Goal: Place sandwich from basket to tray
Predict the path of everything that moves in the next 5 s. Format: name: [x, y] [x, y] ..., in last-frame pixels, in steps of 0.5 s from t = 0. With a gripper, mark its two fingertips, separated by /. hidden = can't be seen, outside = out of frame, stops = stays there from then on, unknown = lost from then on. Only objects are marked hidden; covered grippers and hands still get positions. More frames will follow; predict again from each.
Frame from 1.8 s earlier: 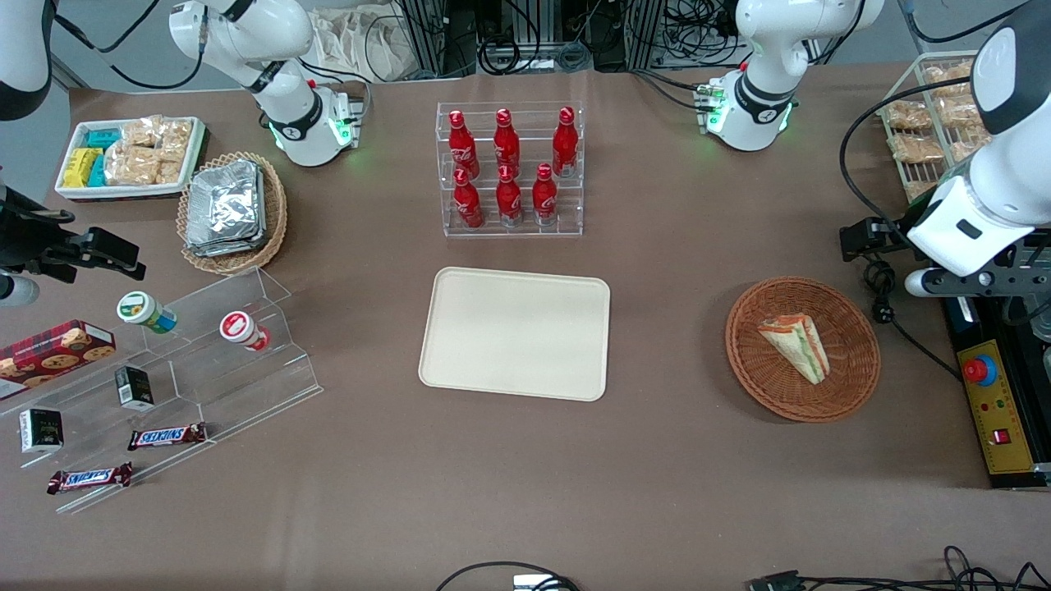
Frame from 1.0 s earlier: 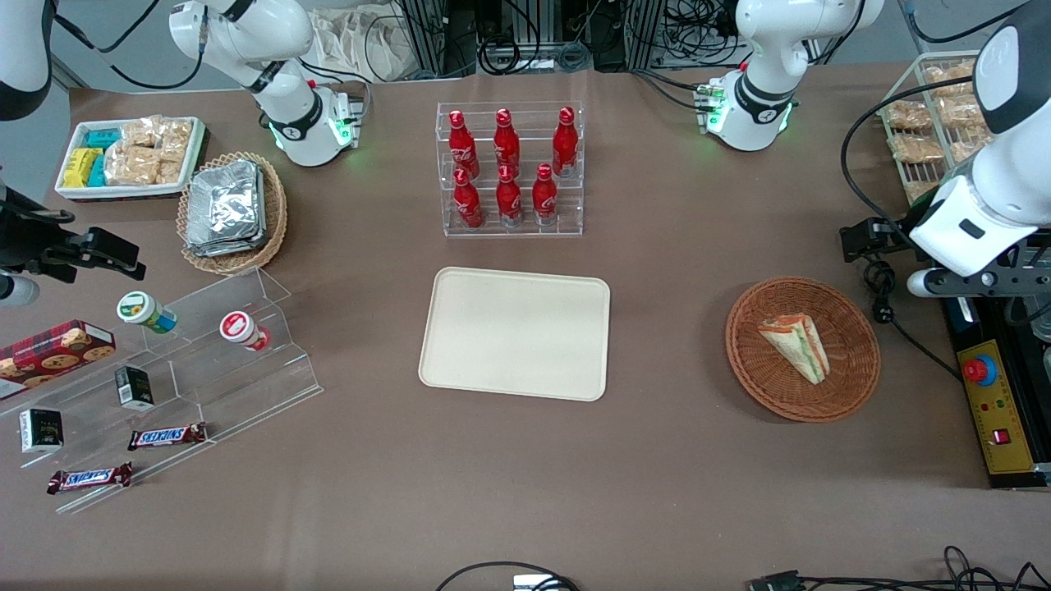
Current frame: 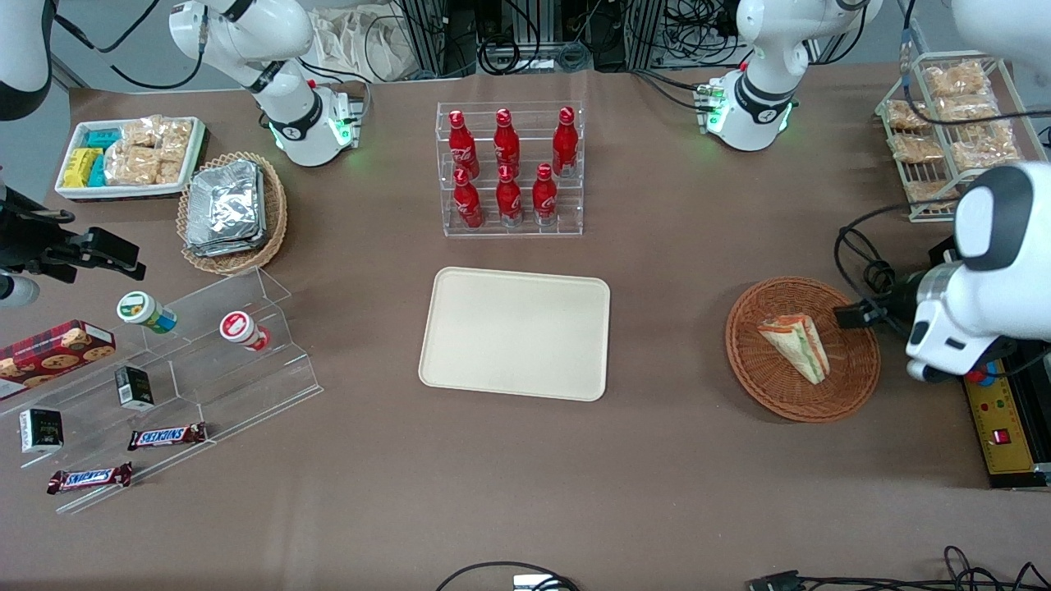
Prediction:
triangular wrapped sandwich: [796, 346] [796, 346] [796, 346] [796, 346] [796, 346] [796, 346] [780, 344] [743, 333] hidden hidden hidden
gripper: [839, 312]/[889, 291] [808, 350]/[849, 324] [801, 360]/[839, 335] [784, 363]/[819, 338] [776, 355]/[809, 332] [786, 350]/[800, 340] [787, 347]/[796, 343] [733, 341]/[744, 339] [653, 326]/[662, 326] [601, 333]/[610, 333] [582, 321]/[590, 322]

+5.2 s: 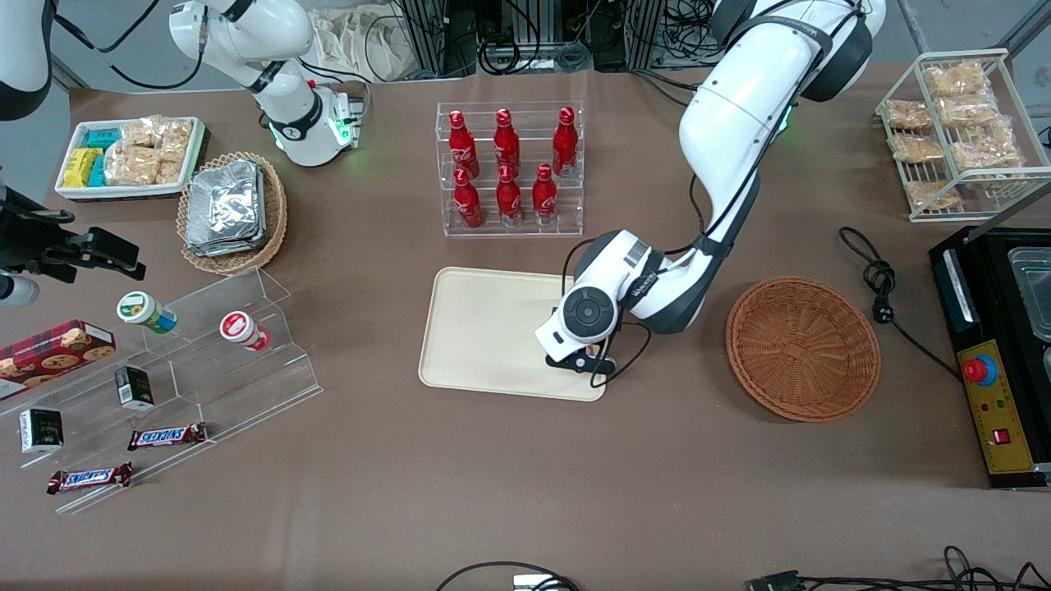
gripper: [582, 320]/[590, 321] [566, 325]/[601, 329] [579, 342]/[628, 349] [696, 300]/[757, 307] [793, 253]/[862, 259] [813, 245]/[880, 249] [823, 230]/[889, 233] [850, 230]/[916, 228] [873, 246]/[942, 244] [870, 244]/[938, 243] [866, 241]/[933, 240]

